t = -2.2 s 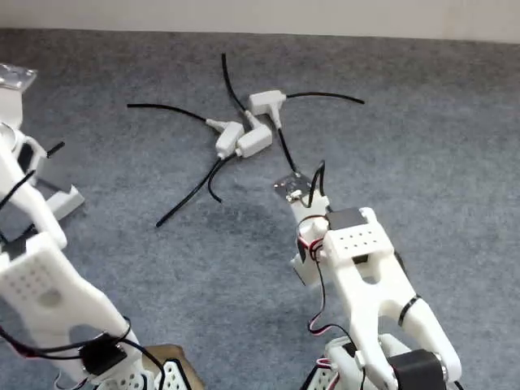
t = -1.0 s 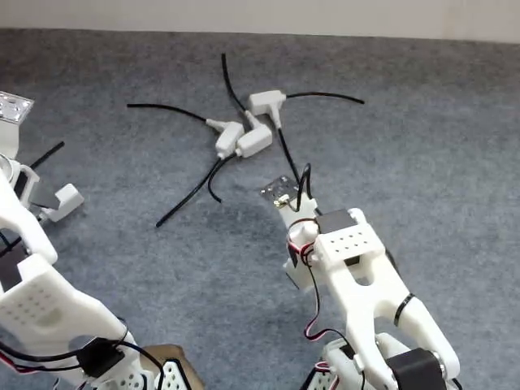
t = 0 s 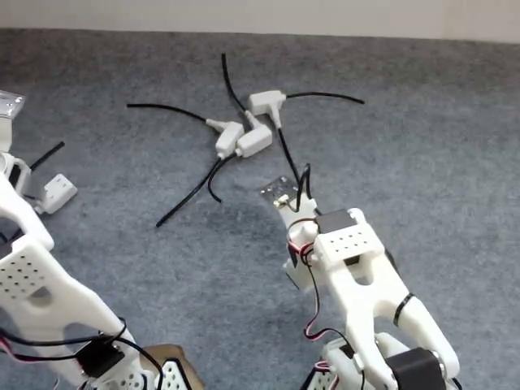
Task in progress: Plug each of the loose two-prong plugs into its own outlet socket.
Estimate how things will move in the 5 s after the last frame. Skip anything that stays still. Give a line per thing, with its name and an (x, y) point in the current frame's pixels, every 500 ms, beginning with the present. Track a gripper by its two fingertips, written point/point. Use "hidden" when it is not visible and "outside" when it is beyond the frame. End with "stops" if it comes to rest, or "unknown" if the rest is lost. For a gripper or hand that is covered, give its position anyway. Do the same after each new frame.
white outlet socket with black cord: (56, 194) (56, 194) (56, 194) (56, 194) (51, 192) (51, 192) (51, 192) (51, 192) (51, 191) (50, 190) (45, 183)
left gripper: (37, 202)/(20, 206) (50, 202)/(29, 195) (61, 201)/(37, 184) (60, 205)/(37, 184) (60, 206)/(36, 184) (62, 210)/(38, 186) (59, 202)/(37, 183) (65, 206)/(39, 183) (67, 207)/(40, 183) (65, 206)/(39, 181) (59, 204)/(37, 177)

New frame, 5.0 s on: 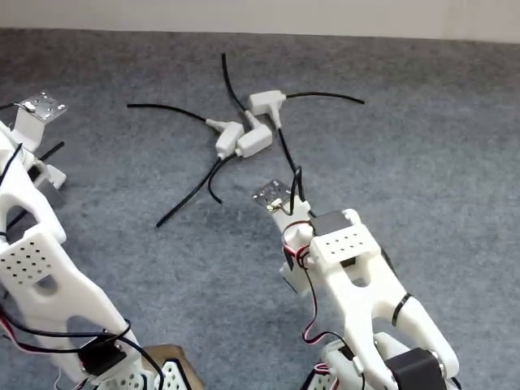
white outlet socket with black cord: (45, 183) (45, 183) (45, 182) (44, 182) (45, 181) hidden hidden hidden hidden hidden (190, 263)
left gripper: (59, 204)/(37, 177) (80, 200)/(50, 175) (70, 200)/(44, 175) (59, 199)/(38, 175) (64, 198)/(40, 174) (71, 185)/(48, 164) (65, 164)/(41, 147) (70, 158)/(47, 143) (153, 229)/(135, 202) (178, 274)/(167, 242) (175, 271)/(159, 225)

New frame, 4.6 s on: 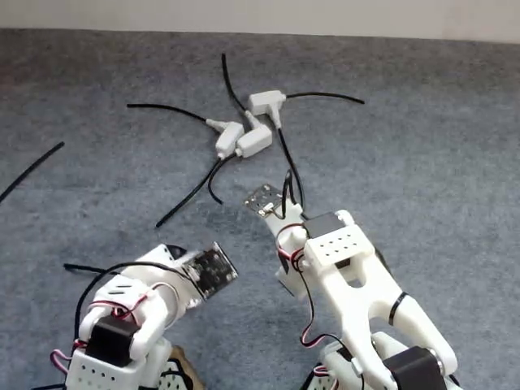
white outlet socket with black cord: hidden (190, 263) (190, 263) (190, 263) (190, 263) (180, 246) (163, 218) (164, 243) (178, 278) stops
left gripper: (184, 284)/(173, 250) (173, 268)/(155, 219) (175, 277)/(156, 232) (168, 257)/(147, 227) (182, 269)/(170, 237) (180, 262)/(171, 232) (165, 232)/(153, 205) (165, 256)/(157, 228) (173, 290)/(171, 261) (169, 298)/(170, 268) (168, 295)/(169, 266)
right gripper: (294, 280)/(305, 270) (294, 280)/(305, 270) (294, 280)/(305, 270) (294, 282)/(304, 271) (288, 293)/(295, 280) (284, 298)/(290, 284) stops

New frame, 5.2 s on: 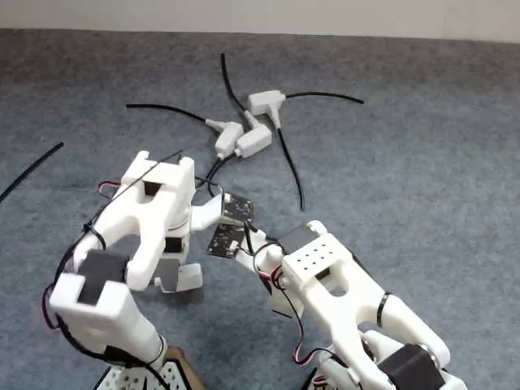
white outlet socket with black cord: (179, 279) (177, 249) (177, 248) (177, 247) (177, 246) (177, 246) (177, 246) (177, 246) (177, 246) (177, 246) hidden
white two-prong plug with black cord: hidden hidden hidden hidden hidden hidden hidden hidden (38, 199) (142, 203) (229, 254)
left gripper: (169, 292)/(169, 264) (145, 256)/(145, 226) outside outside outside outside outside outside (44, 211)/(32, 203) (145, 211)/(134, 199) (229, 262)/(223, 246)
right gripper: (284, 298)/(289, 284) (284, 298)/(289, 284) (284, 298)/(290, 284) (284, 298)/(291, 284) (284, 297)/(291, 284) (284, 297)/(291, 284) (284, 297)/(291, 284) (286, 297)/(292, 283) (310, 280)/(319, 269) (364, 256)/(376, 249) (384, 259)/(396, 253)

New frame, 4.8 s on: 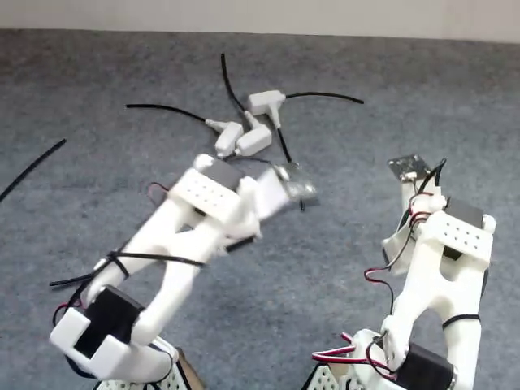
white two-prong plug with black cord: (223, 243) (240, 270) (240, 271) (240, 271) (240, 271) (240, 271) (240, 271) (240, 274) (240, 280) (240, 259) (236, 195)
left gripper: (223, 252)/(217, 236) (236, 277)/(232, 262) (228, 261)/(218, 237) (86, 217)/(66, 208) (26, 232)/(6, 227) (24, 248)/(4, 243) (19, 252)/(1, 247) (17, 255)/(0, 249) (17, 255)/(0, 249) (28, 247)/(3, 237) (84, 214)/(31, 192)
right gripper: (392, 257)/(405, 251) (370, 263)/(382, 255) (349, 266)/(359, 257) (290, 283)/(292, 262) (256, 286)/(256, 239) (245, 289)/(239, 217) (240, 300)/(233, 248) (243, 297)/(238, 262) (241, 288)/(239, 272) (239, 267)/(240, 251) (233, 204)/(239, 187)

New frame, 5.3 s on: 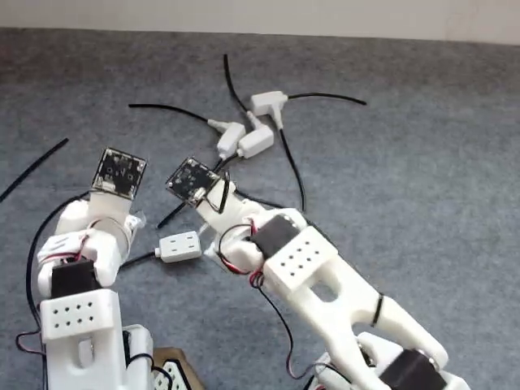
white two-prong plug with black cord: (219, 220) (236, 210) (234, 217) (226, 215) (223, 219) (224, 225) (226, 225) (227, 225) (204, 216) (182, 218) (191, 215)
left gripper: (141, 216)/(83, 203) (162, 244)/(119, 212) (160, 246)/(126, 193) (189, 212)/(131, 188) (204, 204)/(140, 191) (207, 210)/(148, 196) (207, 212)/(149, 196) (174, 201)/(110, 188) (126, 194)/(57, 191) (91, 215)/(24, 219) (86, 226)/(19, 231)
right gripper: (215, 231)/(224, 214) (231, 222)/(240, 204) (228, 228)/(237, 210) (219, 232)/(231, 210) (216, 238)/(230, 214) (217, 240)/(231, 219) (216, 236)/(232, 219) (220, 235)/(234, 219) (199, 226)/(209, 210) (178, 226)/(188, 211) (187, 224)/(195, 208)

